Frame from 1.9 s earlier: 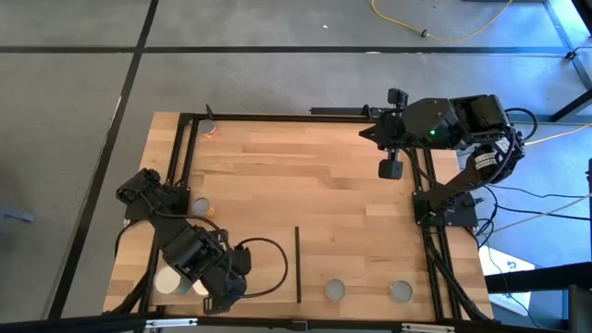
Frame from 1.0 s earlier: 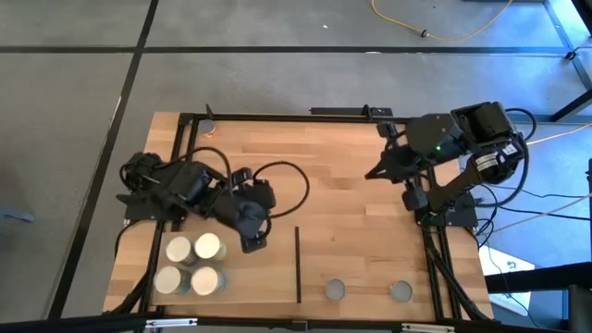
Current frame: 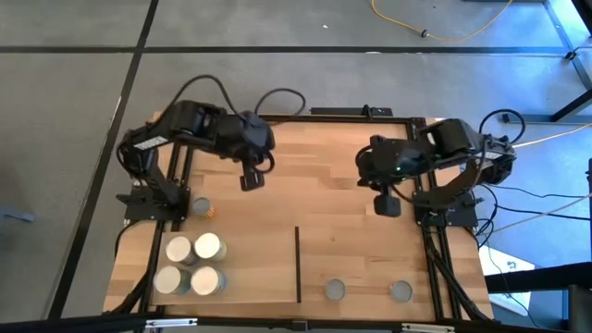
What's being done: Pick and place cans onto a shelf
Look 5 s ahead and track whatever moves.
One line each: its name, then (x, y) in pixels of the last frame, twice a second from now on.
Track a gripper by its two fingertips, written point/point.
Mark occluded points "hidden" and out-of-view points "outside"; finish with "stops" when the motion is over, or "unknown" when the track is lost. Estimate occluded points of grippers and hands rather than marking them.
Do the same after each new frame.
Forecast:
robot's left gripper: (269, 158)/(269, 158) (267, 146)/(267, 146) (266, 141)/(266, 141) (266, 142)/(266, 142) (266, 145)/(266, 145) (261, 152)/(261, 152) (261, 159)/(261, 159) stops
robot's right gripper: (359, 186)/(359, 185) (353, 187)/(354, 184) (358, 186)/(358, 184) (360, 202)/(360, 198) (354, 253)/(352, 248) (334, 275)/(332, 270) (337, 278)/(337, 273) (337, 281)/(337, 276) stops

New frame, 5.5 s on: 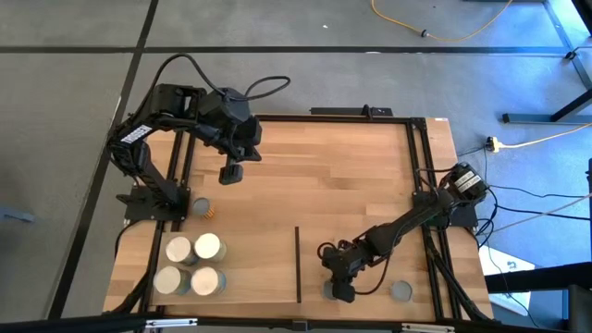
red can with gray lid: (332, 290) (332, 285) (327, 261) (310, 257) (293, 253) (276, 249) stops
robot's left gripper: (261, 160)/(261, 160) (260, 162)/(260, 162) (260, 168)/(260, 168) (254, 167)/(254, 167) (244, 163)/(244, 163) (243, 163)/(243, 163) (243, 163)/(243, 163) (243, 163)/(243, 163) (243, 163)/(243, 163) (243, 163)/(243, 163) (241, 171)/(241, 171)
robot's right gripper: (332, 281)/(332, 281) (332, 275)/(332, 275) (331, 251)/(331, 251) (309, 235)/(309, 234) (285, 233)/(285, 233) (278, 240)/(278, 239) (280, 242)/(280, 241) (277, 245)/(278, 241) (268, 242)/(268, 238) (274, 229)/(274, 228) (293, 241)/(293, 241)

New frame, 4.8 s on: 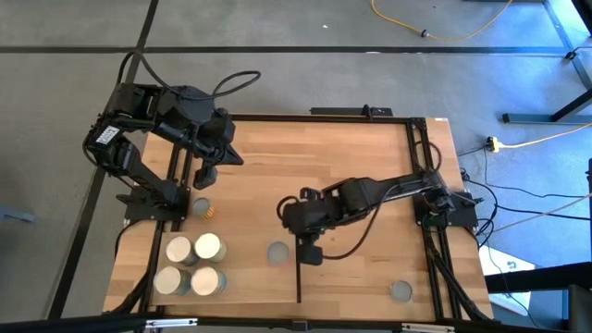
red can with gray lid: (278, 253) (278, 253) (278, 253) (269, 258) (263, 263) (259, 268) (257, 272) (255, 275) (253, 278) (249, 281) (246, 283)
robot's left gripper: (243, 163)/(243, 163) (238, 184)/(238, 184) (236, 190)/(236, 190) stops
robot's right gripper: (294, 234)/(294, 234) (294, 242)/(294, 242) (292, 244)/(292, 244) (283, 252)/(283, 252) (275, 256)/(275, 256) (268, 254)/(268, 254) (266, 260)/(266, 260) (266, 264)/(266, 264) (269, 267)/(269, 267) (262, 274)/(262, 274) (264, 275)/(263, 275)

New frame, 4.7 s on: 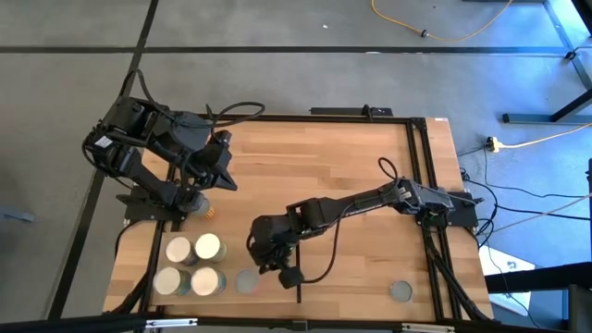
robot's left gripper: (237, 189)/(237, 189) (237, 189)/(237, 189) (237, 189)/(237, 189) (242, 173)/(242, 173) (237, 156)/(237, 156) (213, 156)/(213, 156) (204, 180)/(207, 181) (212, 198)/(215, 198) (208, 204)/(211, 204) stops
robot's right gripper: (260, 274)/(260, 274) (259, 276)/(259, 276) (257, 272)/(257, 272) (272, 244)/(272, 244) (319, 189)/(319, 189) (364, 136)/(364, 136) (385, 100)/(385, 100) (386, 94)/(387, 93) (382, 102)/(382, 102) stops

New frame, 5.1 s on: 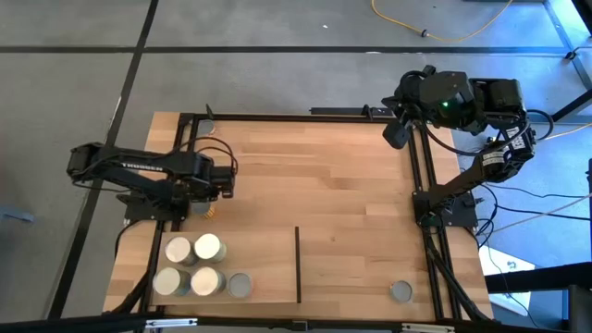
robot's left gripper: (208, 201)/(211, 201) (207, 201)/(210, 201) (207, 202)/(210, 201) (213, 205)/(216, 205) (208, 209)/(211, 209) (207, 211)/(210, 211) (208, 212)/(210, 212) (218, 213)/(218, 213) (228, 201)/(228, 201) (236, 185)/(236, 185) (238, 208)/(238, 208)

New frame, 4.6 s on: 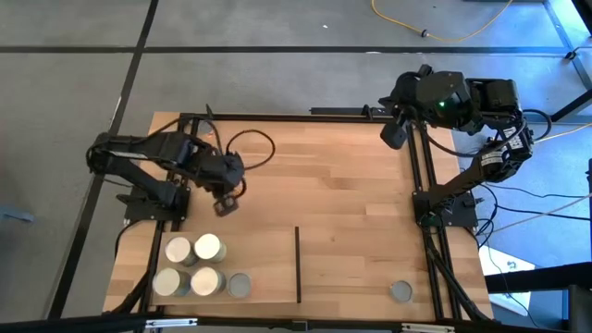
robot's left gripper: (234, 189)/(234, 189) (240, 217)/(240, 217) (238, 242)/(238, 242) (234, 249)/(234, 249) (234, 254)/(234, 254) (236, 257)/(236, 257) (238, 254)/(237, 256) (239, 255)/(239, 257) (241, 256)/(240, 258) (237, 255)/(236, 258) (249, 231)/(249, 231)
robot's right gripper: (379, 102)/(379, 102) (378, 104)/(378, 103) (378, 104)/(378, 103) (378, 104)/(378, 103) (378, 104)/(378, 104) (378, 104)/(378, 104) (378, 104)/(378, 104) (378, 104)/(378, 104) (378, 104)/(378, 104) (377, 104)/(378, 104) (371, 151)/(371, 150)

